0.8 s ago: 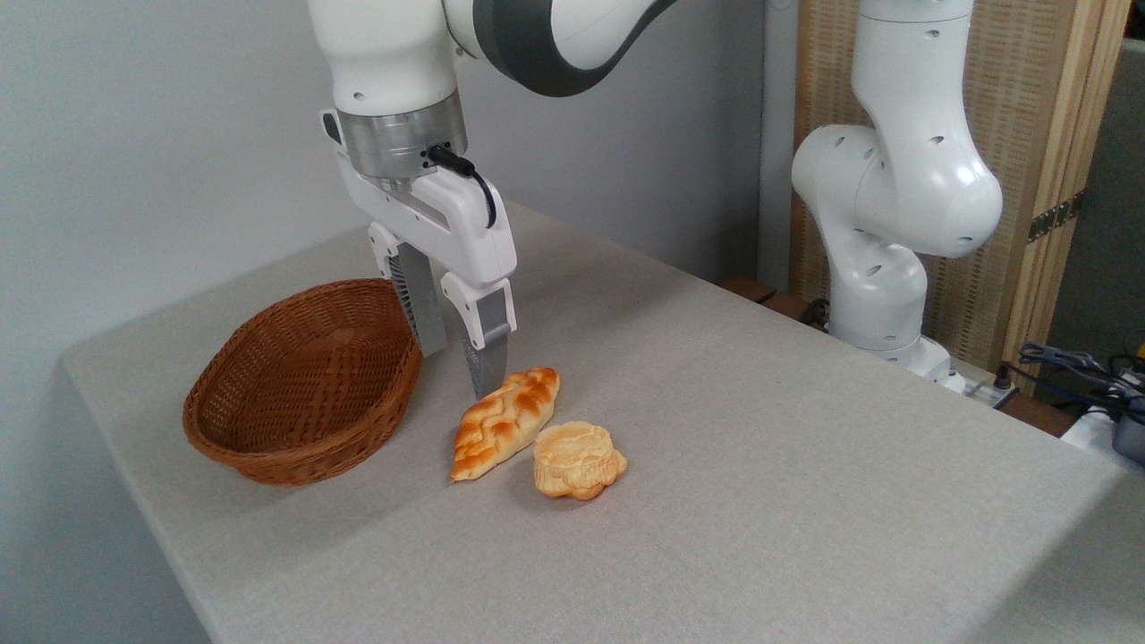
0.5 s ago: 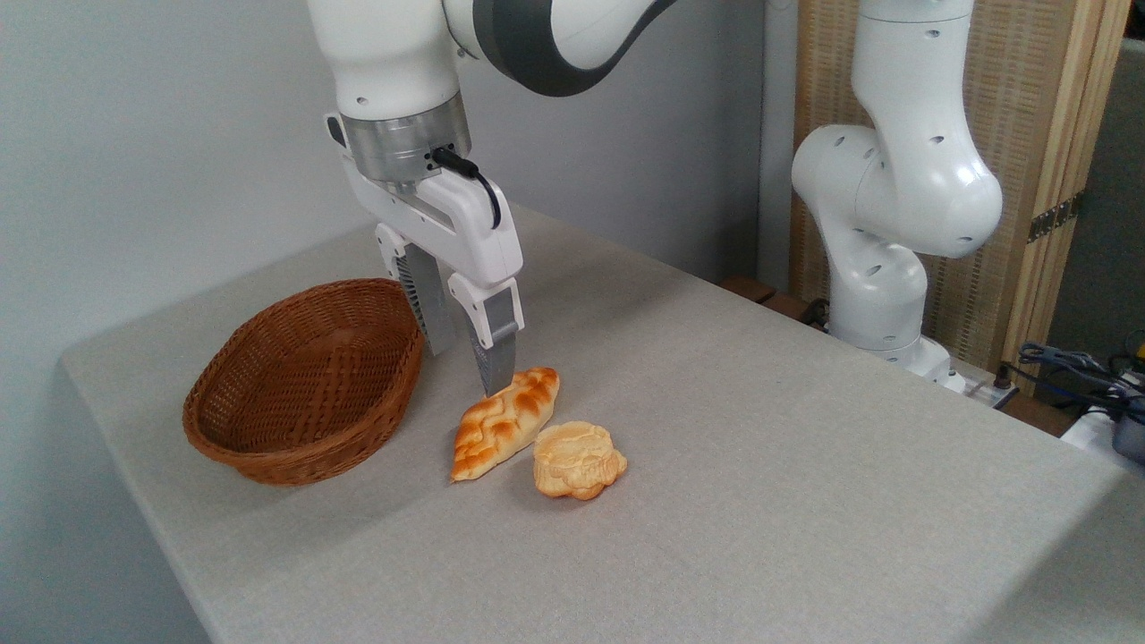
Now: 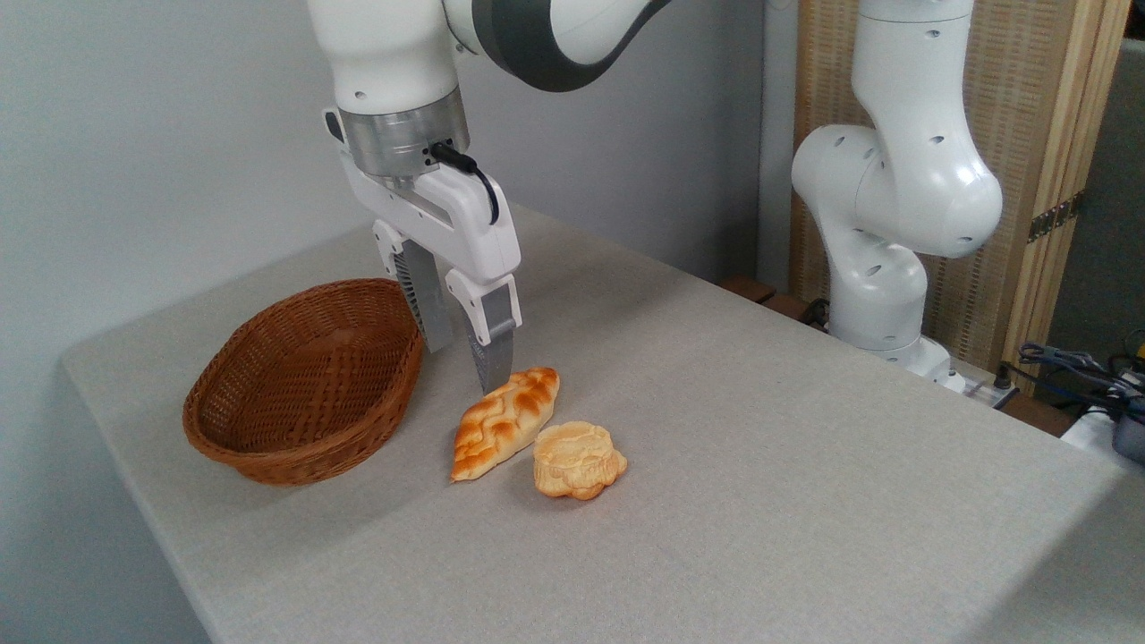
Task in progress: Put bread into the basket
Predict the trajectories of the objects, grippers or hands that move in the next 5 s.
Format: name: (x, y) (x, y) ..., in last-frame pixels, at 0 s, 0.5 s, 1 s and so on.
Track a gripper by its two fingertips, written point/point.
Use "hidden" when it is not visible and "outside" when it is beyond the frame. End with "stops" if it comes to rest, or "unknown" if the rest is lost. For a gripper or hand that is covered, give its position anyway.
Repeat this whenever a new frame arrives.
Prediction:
round golden bread roll: (578, 460) (578, 460) (578, 460) (578, 460) (578, 460) (574, 461) (544, 445) (426, 380) (365, 394) (304, 409) (292, 411)
robot gripper: (492, 392)/(438, 349) (487, 394)/(436, 351) (520, 424)/(472, 381) (553, 454)/(508, 411) (587, 485)/(544, 442) (577, 484)/(544, 448) (543, 464)/(517, 434) (428, 390)/(397, 358) (369, 393)/(323, 359) (311, 395)/(249, 359) (368, 383)/(305, 345)

